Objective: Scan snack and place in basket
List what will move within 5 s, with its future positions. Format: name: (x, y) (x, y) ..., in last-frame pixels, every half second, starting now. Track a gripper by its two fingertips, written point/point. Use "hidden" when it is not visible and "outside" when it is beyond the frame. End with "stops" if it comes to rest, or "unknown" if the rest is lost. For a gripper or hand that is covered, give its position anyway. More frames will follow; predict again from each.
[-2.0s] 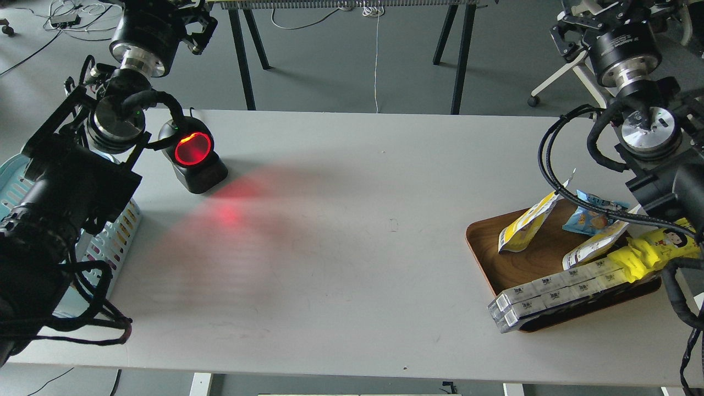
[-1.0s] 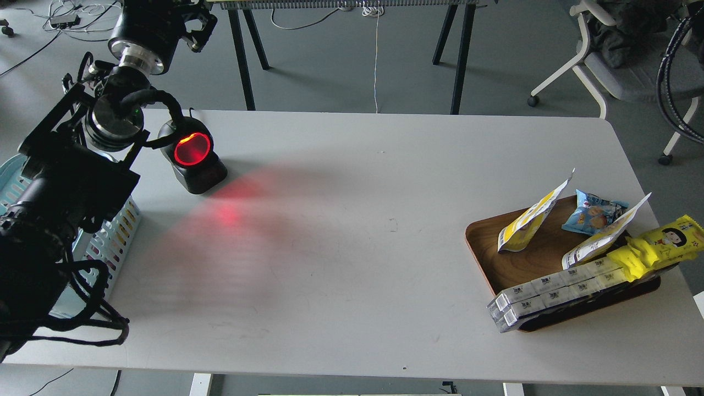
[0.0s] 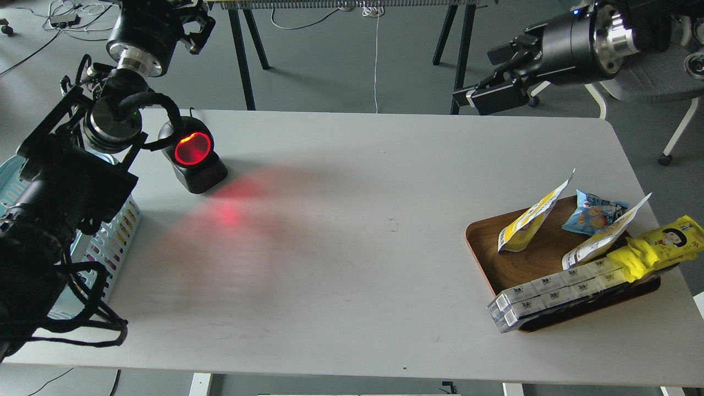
yellow and white snack pouch: (531, 219) (531, 219) (531, 219) (531, 219) (531, 219) (529, 219) (526, 220) (528, 215) (516, 196) (467, 168) (399, 163)
robot's left gripper: outside/(213, 1) outside/(212, 2) outside/(206, 0) outside outside outside/(199, 1) outside/(197, 2) outside/(197, 3) outside/(192, 1) stops
robot's right gripper: (461, 108)/(492, 69) (474, 157)/(490, 107) (528, 200)/(539, 152) (548, 215)/(559, 167) (561, 225)/(572, 180) (553, 224)/(562, 185) (537, 209)/(539, 201) (538, 201)/(538, 201) (529, 184)/(529, 184) (483, 153)/(483, 153) (417, 144)/(417, 144)

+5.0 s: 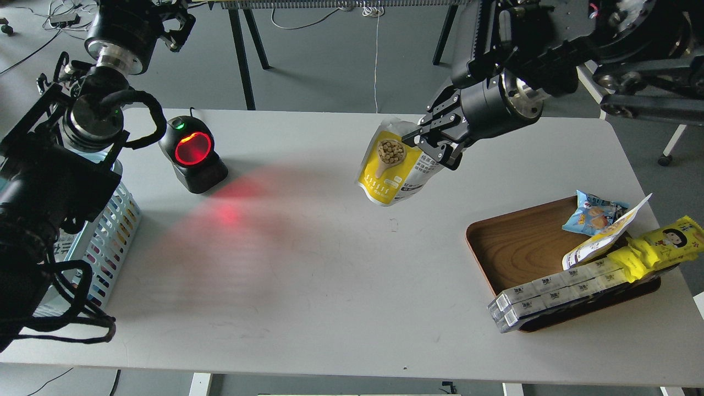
yellow and white snack pouch: (397, 163) (347, 185) (337, 202) (328, 218) (332, 222) (336, 229) stops
robot's left gripper: outside outside outside/(190, 1) outside/(188, 4) outside/(182, 5) outside/(180, 4) outside/(179, 3) outside outside outside/(222, 2) (337, 45)/(309, 58)
robot's right gripper: (416, 144)/(416, 144) (361, 170)/(361, 170) (337, 192)/(337, 192) (337, 204)/(337, 204) (343, 208)/(344, 207) (344, 207)/(344, 203) (337, 197)/(340, 181) (377, 133)/(401, 86) (439, 3)/(472, 2) outside outside

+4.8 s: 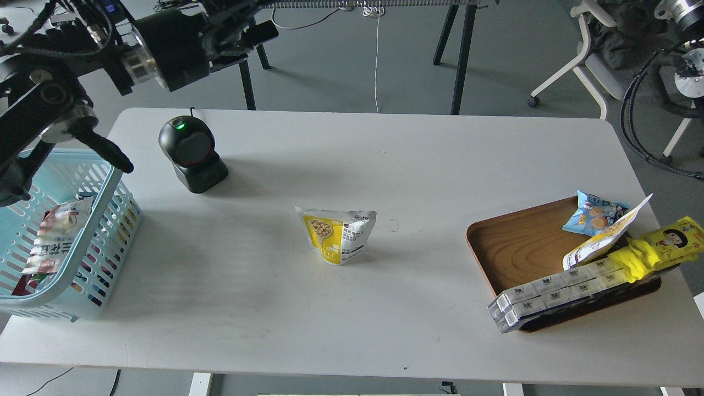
yellow and white snack pouch: (338, 233) (338, 233) (338, 233) (338, 233) (338, 234) (338, 234) (331, 202) (280, 165) (244, 162) (238, 171) (235, 144)
robot's left gripper: (287, 1)/(274, 39) (373, 110)/(338, 87) (374, 172)/(346, 120) (381, 227)/(363, 182) (354, 225)/(342, 197) (334, 211)/(334, 210) (334, 177)/(334, 177) (263, 130)/(263, 130) (238, 141)/(238, 141) (231, 146)/(231, 146) (223, 103)/(223, 103)
robot's right gripper: outside outside outside/(600, 17) (604, 4)/(548, 37) (606, 1)/(549, 33) (615, 2)/(557, 34) outside/(573, 32) outside/(579, 29) outside/(587, 25) stops

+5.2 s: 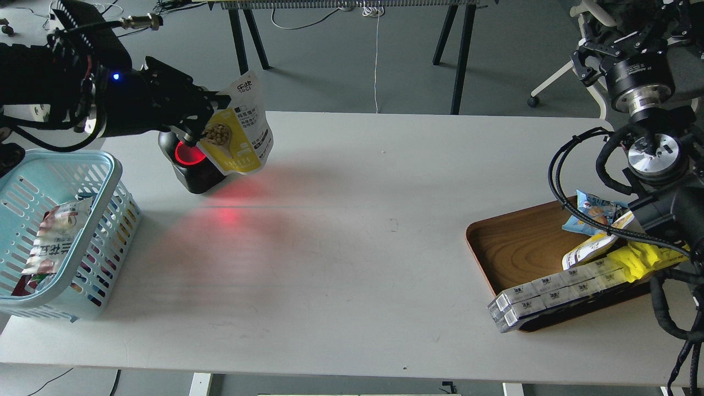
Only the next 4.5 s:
yellow and white snack pouch: (234, 128) (231, 170) (226, 153) (213, 129) (103, 65) (3, 176) (2, 216) (13, 253) (15, 261) (15, 261)
robot's left gripper: (219, 97)/(219, 97) (221, 143)/(221, 143) (222, 131)/(222, 131) (190, 91)/(190, 91) (51, 26)/(51, 26) outside outside (3, 132)/outside outside outside
robot's right gripper: outside/(587, 25) outside/(588, 25) outside/(589, 24) outside/(588, 24) outside/(588, 24) outside/(586, 24) outside/(584, 23) outside/(584, 22) outside outside

